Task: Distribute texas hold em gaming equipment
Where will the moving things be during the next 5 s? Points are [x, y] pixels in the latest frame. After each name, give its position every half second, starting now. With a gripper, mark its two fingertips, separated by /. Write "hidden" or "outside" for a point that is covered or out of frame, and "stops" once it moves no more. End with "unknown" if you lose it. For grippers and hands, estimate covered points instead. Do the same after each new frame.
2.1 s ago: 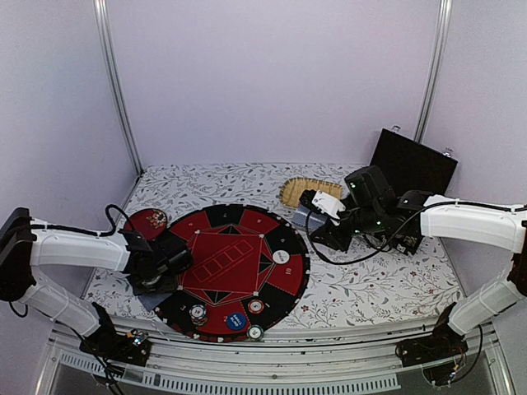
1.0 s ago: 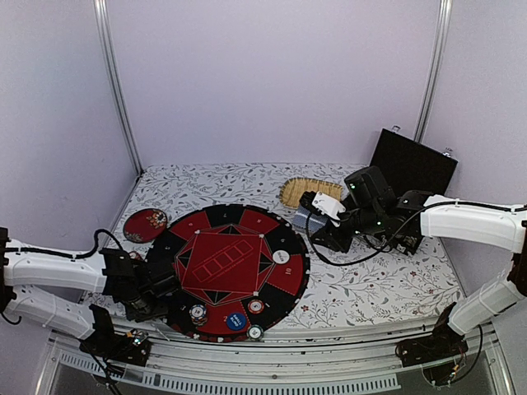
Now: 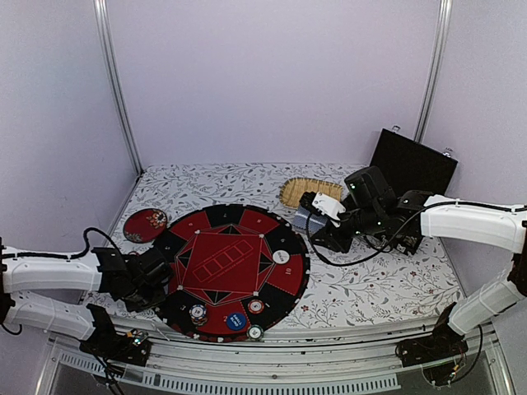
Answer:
blue-backed queen playing card: hidden hidden [196, 256] [210, 263] [211, 268] stops
orange big blind button: hidden hidden [202, 234] [209, 225] [217, 216] [217, 216] [217, 216] [202, 233] [183, 253] [175, 263] [174, 264]
deck of blue-backed cards: [310, 219] [310, 219] [308, 218] [303, 219] [299, 220] [300, 220] [300, 220] [302, 219] [304, 217] stops
blue-backed playing card: [310, 217] [310, 217] [308, 217] [303, 217] [299, 218] [300, 218] [300, 218] [302, 217] [304, 216] stops
black and white poker chip: [198, 311] [200, 309] [207, 304] [218, 295] [226, 288] stops
robot's left gripper: [149, 302]/[160, 299] [149, 301]/[160, 297] [181, 260]/[195, 257] [176, 235]/[192, 232] [178, 246]/[197, 244] [200, 211]/[228, 210] [210, 212]/[227, 212] [206, 217]/[215, 217] [178, 245]/[189, 245] [161, 252]/[177, 253] [209, 254]/[239, 262]
robot's right gripper: [310, 240]/[317, 228] [311, 240]/[317, 227] [309, 240]/[315, 227] [301, 244]/[307, 231] [299, 241]/[305, 228] [300, 242]/[306, 228] [301, 241]/[307, 228] [303, 239]/[309, 226] [304, 239]/[311, 226] stops

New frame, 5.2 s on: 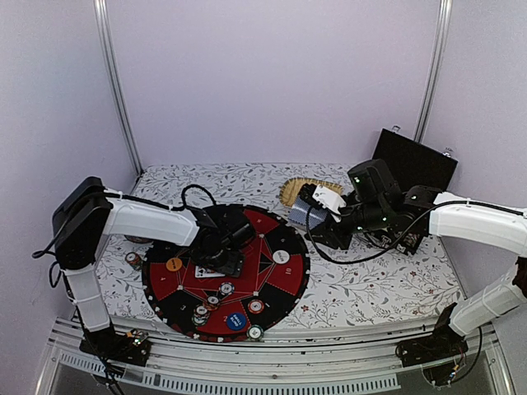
blue-backed queen playing card: [211, 268] [206, 267] [197, 266] [208, 266] [209, 266] [209, 267] [215, 269] [222, 271] [233, 271] [243, 267] [197, 257]
robot's left gripper: [206, 260]/[234, 268] [206, 258]/[226, 266] [209, 261]/[209, 261] [180, 248]/[180, 248] [169, 258]/[193, 254] [190, 259]/[208, 255] [191, 264]/[208, 260] [205, 267]/[216, 263] [220, 270]/[227, 268] [235, 265]/[235, 265] [174, 261]/[174, 261]

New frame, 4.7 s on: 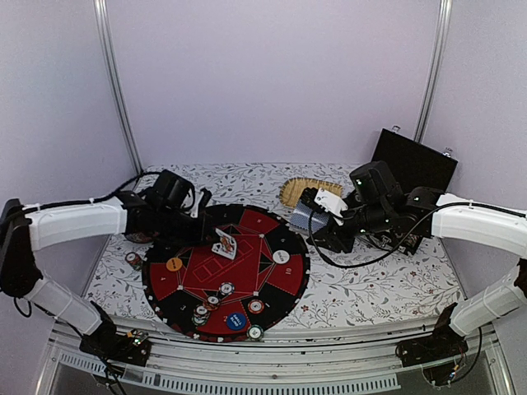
blue-backed queen playing card: [224, 244] [171, 269] [132, 290] [145, 290] [150, 289] stops
deck of blue-backed cards: [309, 217] [309, 216] [309, 216] [309, 216] [309, 216] [309, 216] [309, 216] [295, 220] [275, 229] [271, 233] [271, 235]
blue-backed playing card: [309, 216] [309, 215] [309, 214] [309, 214] [309, 214] [309, 214] [309, 214] [295, 219] [275, 228] [269, 231] [265, 231]
robot's left gripper: [219, 241]/[219, 241] [141, 283]/[141, 283] [133, 289]/[133, 289] [158, 289]/[164, 290] [167, 273]/[185, 276] [168, 259]/[182, 260] [159, 263]/[173, 264] [182, 219]/[197, 218] [252, 220]/[270, 226] [256, 219]/[268, 224] [251, 214]/[264, 220]
robot's right gripper: [308, 242]/[314, 227] [307, 239]/[313, 225] [307, 238]/[313, 224] [307, 239]/[313, 224] [307, 239]/[313, 224] [307, 239]/[313, 225] [307, 239]/[313, 225] [303, 239]/[309, 225] [276, 250]/[280, 235] [273, 256]/[277, 241] [273, 256]/[277, 241]

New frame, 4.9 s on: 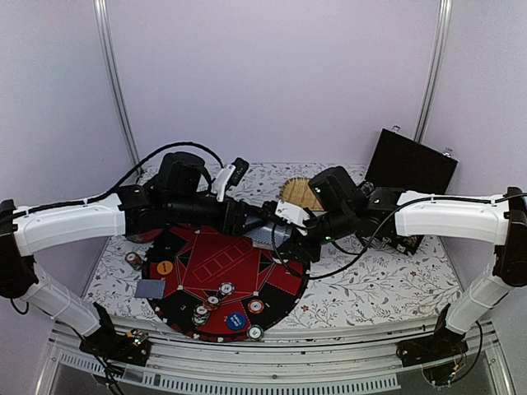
deck of blue-backed cards: [271, 235] [271, 235] [275, 231] [294, 213] [309, 201] stops
blue-backed playing card: [266, 231] [263, 229] [255, 217] [235, 220] [251, 267] [274, 303] [277, 310] stops
blue-backed playing card: hidden hidden [279, 226] [294, 212] [309, 200] stops
black and white poker chip: [226, 288] [226, 288] [226, 288] [226, 288] [226, 288] [226, 288] [226, 288] [226, 288] [226, 288] [227, 292] [229, 302]
robot's left gripper: [251, 214]/[266, 220] [254, 219]/[257, 221] [250, 214]/[250, 214] [203, 186]/[203, 186] [248, 268]/[248, 268] [273, 298]/[273, 298] [270, 302]/[270, 302] [270, 296]/[275, 301] [243, 275]/[250, 281] [228, 279]/[234, 283] [223, 302]/[227, 305]
robot's right gripper: [273, 256]/[277, 241] [273, 256]/[277, 241] [275, 253]/[279, 237] [295, 235]/[301, 222] [308, 221]/[316, 208] [310, 225]/[317, 213] stops

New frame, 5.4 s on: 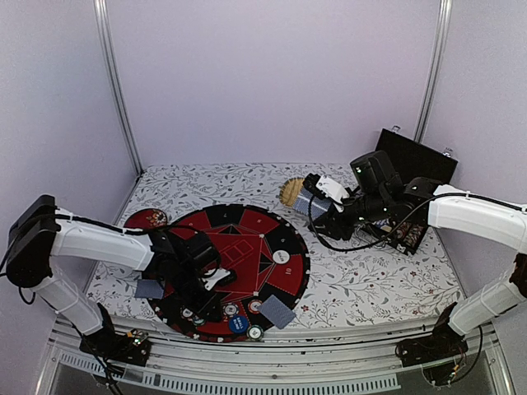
deck of blue-backed cards: [312, 202] [304, 207] [289, 217] [266, 231] [263, 231] [263, 231] [263, 230] [263, 230] [263, 230] [264, 230] [279, 224]
blue-backed playing card: [312, 202] [304, 206] [289, 215] [265, 229] [262, 229] [259, 226] [257, 224] [258, 224] [258, 225] [253, 221] [207, 227]
robot's left gripper: [216, 318]/[220, 321] [235, 265]/[242, 270] [219, 215]/[238, 221] [239, 222]/[261, 228] [245, 222]/[260, 226] [239, 220]/[256, 226] [240, 217]/[245, 219] [240, 221]/[247, 224] [246, 223]/[248, 224] [241, 218]/[241, 218] [194, 223]/[194, 223]
robot's right gripper: [310, 228]/[317, 215] [308, 230]/[314, 217] [286, 240]/[292, 226] [266, 252]/[270, 237] [265, 253]/[269, 238] [265, 252]/[269, 238] [265, 252]/[269, 238] [265, 252]/[269, 238] [265, 252]/[269, 237] [267, 251]/[271, 236] [282, 244]/[287, 231]

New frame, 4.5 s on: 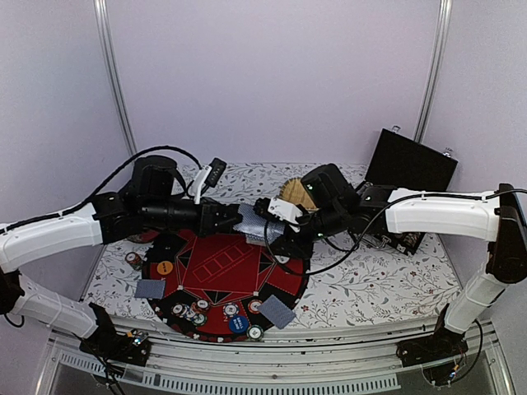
deck of blue-backed cards: [264, 230] [280, 224] [281, 224] [282, 221] [282, 221] [282, 221] [282, 221] [282, 221] [282, 221] [276, 223] [270, 229]
blue-backed playing card: [253, 221] [203, 228] [155, 269] [148, 276] [152, 278] [151, 282] [149, 285] [149, 287] stops
robot's left gripper: [240, 218]/[240, 218] [189, 228]/[189, 228] [143, 271]/[143, 271] [143, 268]/[143, 268] [143, 274]/[143, 274] [141, 277]/[141, 277] [136, 282]/[136, 282] [130, 284]/[143, 279] [133, 246]/[145, 240] [234, 222]/[257, 223] [252, 213]/[268, 215]
robot's right gripper: [268, 251]/[272, 236] [282, 244]/[287, 231] [283, 246]/[288, 232] [282, 243]/[286, 229] [282, 243]/[286, 229] [282, 243]/[286, 229] [282, 243]/[286, 229] [283, 244]/[287, 229] [283, 243]/[287, 229] [273, 245]/[276, 230] [270, 250]/[273, 236]

